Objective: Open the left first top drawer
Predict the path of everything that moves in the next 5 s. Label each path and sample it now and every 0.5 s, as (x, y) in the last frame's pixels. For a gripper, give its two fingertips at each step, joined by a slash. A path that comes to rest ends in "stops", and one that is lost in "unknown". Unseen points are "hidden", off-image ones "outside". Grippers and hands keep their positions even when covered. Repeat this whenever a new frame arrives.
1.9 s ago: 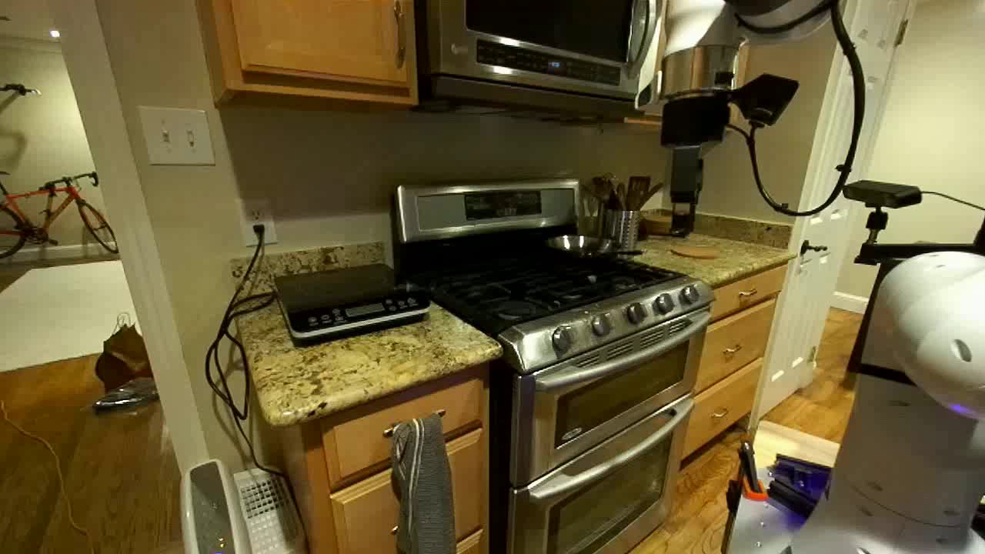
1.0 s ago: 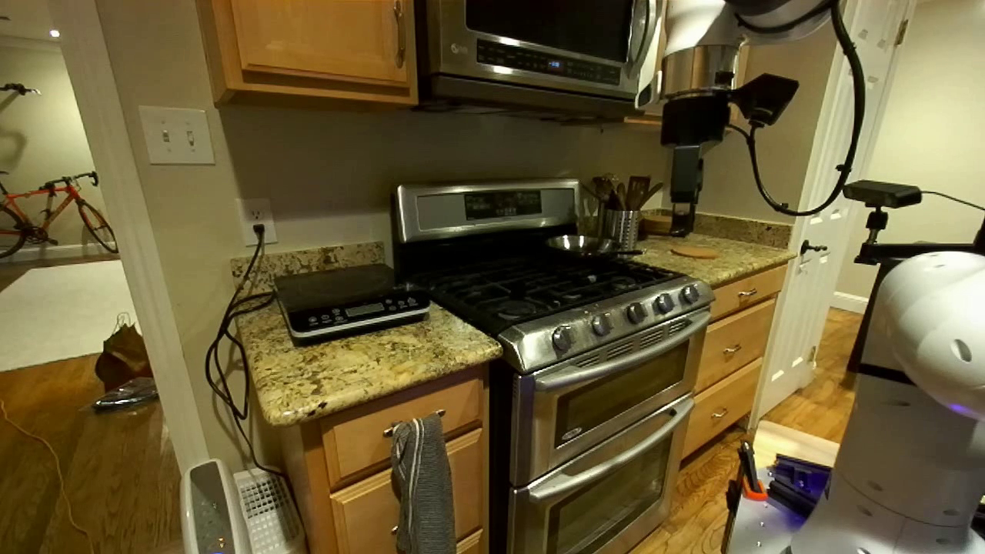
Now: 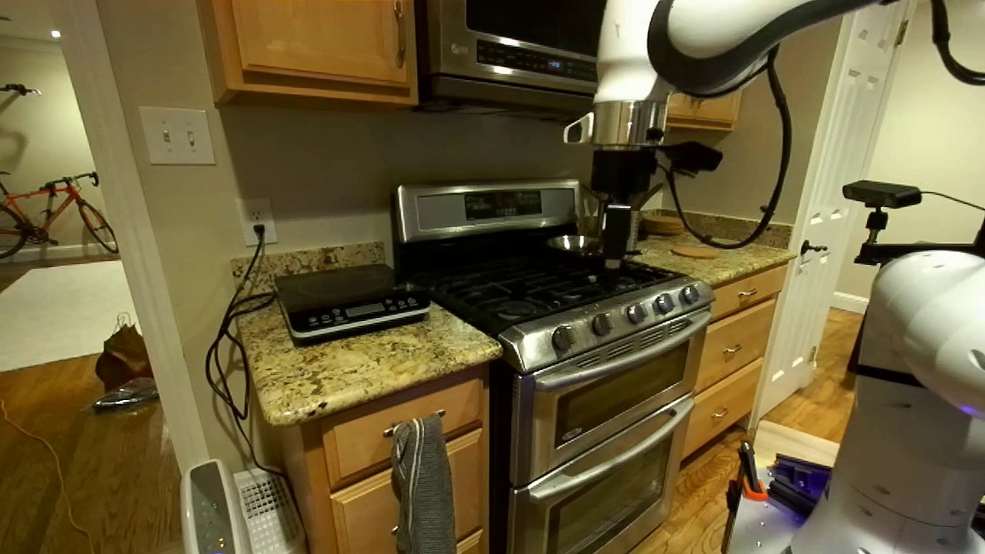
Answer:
gripper: (608, 266)/(608, 283) (582, 298)/(586, 324) (579, 307)/(582, 333) (541, 360)/(542, 393) (524, 393)/(526, 430) (521, 391)/(524, 428) (492, 402)/(498, 444) (464, 409)/(472, 453) (461, 406)/(469, 450) (456, 410)/(464, 453) (435, 417)/(446, 460)

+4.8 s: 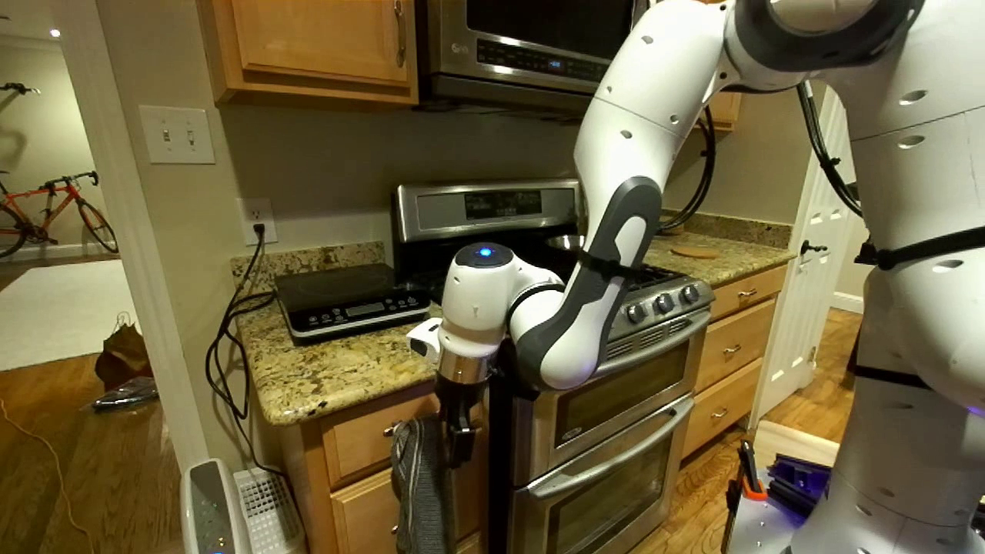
gripper: (444, 420)/(453, 463) (428, 409)/(441, 453) (424, 422)/(439, 467) (419, 421)/(433, 465) (418, 419)/(432, 462) (418, 422)/(428, 454) (419, 427)/(422, 438) (422, 440)/(423, 444) (426, 440)/(432, 457) (425, 411)/(435, 449) (428, 410)/(441, 455)

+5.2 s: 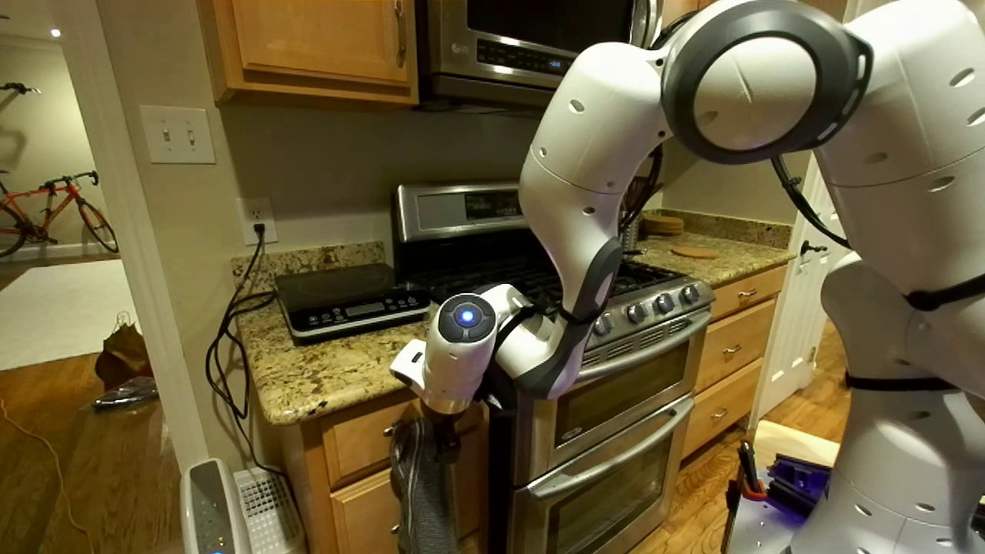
gripper: (429, 410)/(441, 455) (430, 410)/(441, 455) (410, 412)/(419, 460) (403, 402)/(412, 451) (426, 399)/(433, 447) (433, 405)/(438, 452) (415, 408)/(419, 457) (412, 413)/(416, 462) (412, 417)/(417, 465) (411, 423)/(414, 452) (412, 426)/(413, 442)

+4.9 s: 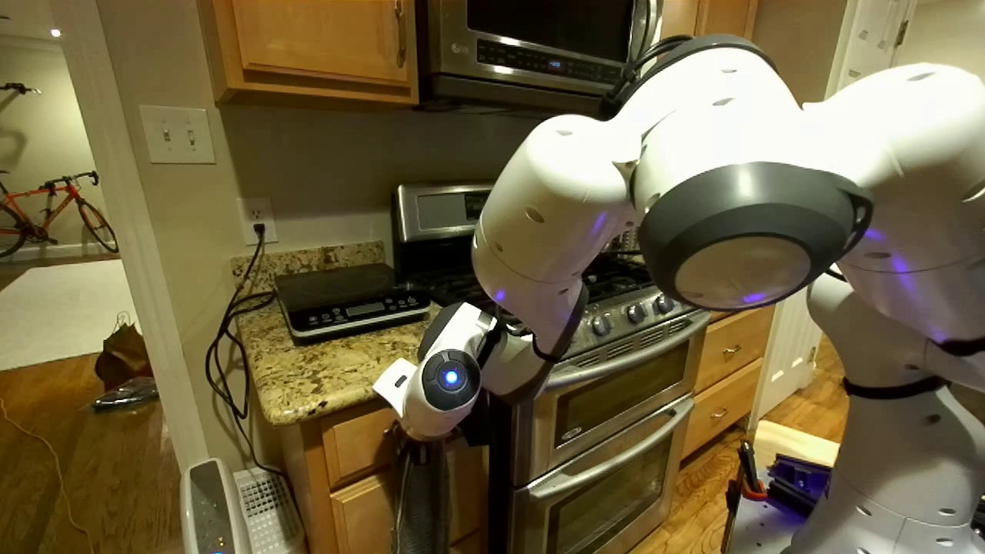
gripper: (412, 426)/(413, 444) (412, 426)/(413, 442) (414, 429)/(417, 443) (416, 431)/(419, 445) (416, 429)/(418, 444) (415, 428)/(418, 443) (419, 459)/(422, 475) (437, 521)/(446, 550) (428, 456)/(444, 509) (427, 415)/(440, 466) (422, 408)/(433, 456)

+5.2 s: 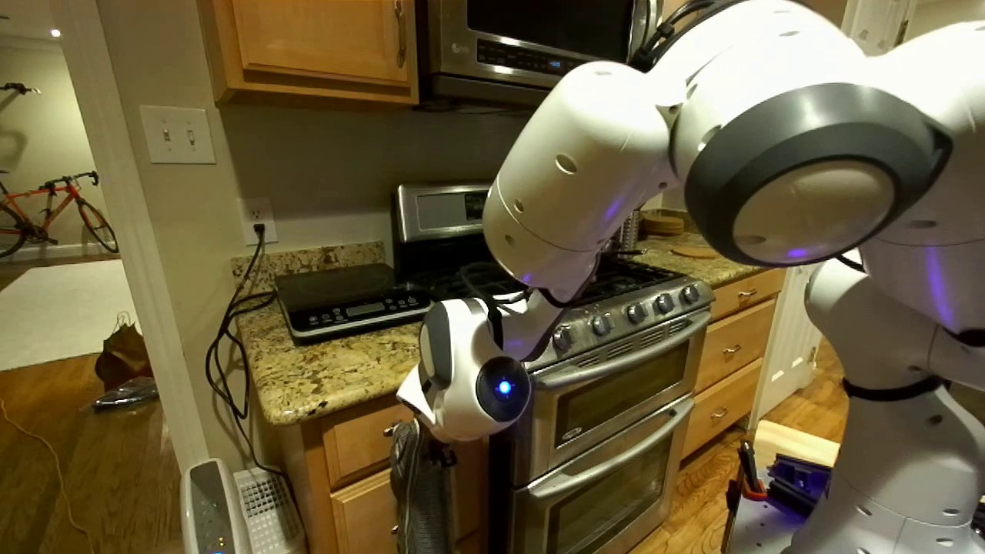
gripper: (420, 407)/(430, 455) (418, 417)/(424, 449) (418, 422)/(421, 445) (416, 425)/(419, 438) (417, 425)/(419, 438) (425, 433)/(427, 446) (452, 544)/(454, 548) (438, 516)/(449, 548) (429, 445)/(445, 498) (416, 407)/(429, 458) (414, 409)/(427, 460)

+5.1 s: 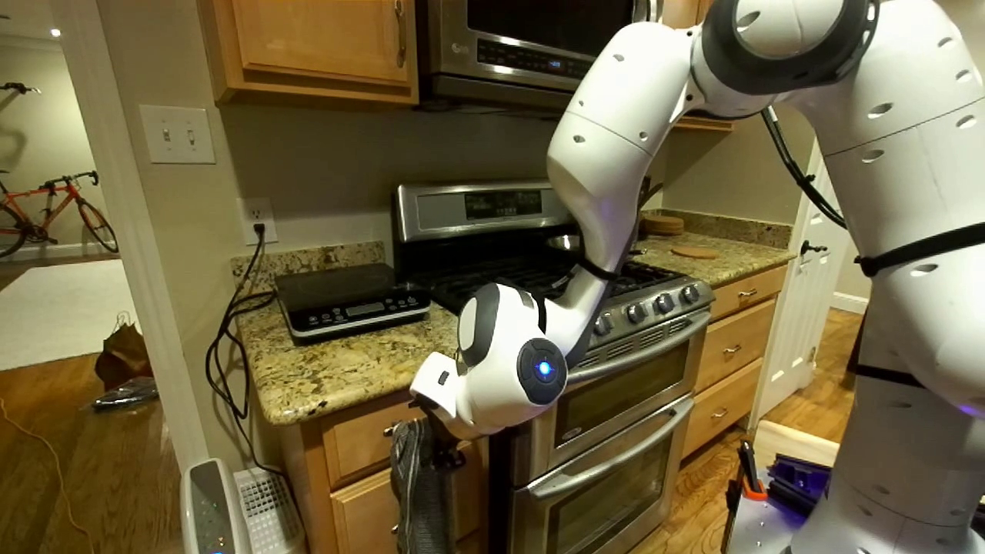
wooden drawer with metal handle: (406, 428) (406, 428) (406, 428) (406, 428) (406, 428) (406, 428) (406, 428) (406, 428) (408, 433) (411, 439) (424, 459)
gray dish towel: (423, 486) (423, 486) (423, 486) (423, 486) (423, 486) (423, 486) (423, 486) (423, 486) (427, 490) (431, 495) (449, 514)
gripper: (414, 410)/(427, 461) (419, 416)/(432, 466) (418, 416)/(431, 466) (418, 417)/(431, 466) (416, 418)/(429, 468) (418, 417)/(429, 463) (413, 420)/(420, 446) (414, 425)/(417, 437) (414, 425)/(417, 437) (420, 433)/(424, 445) (444, 465)/(449, 478)

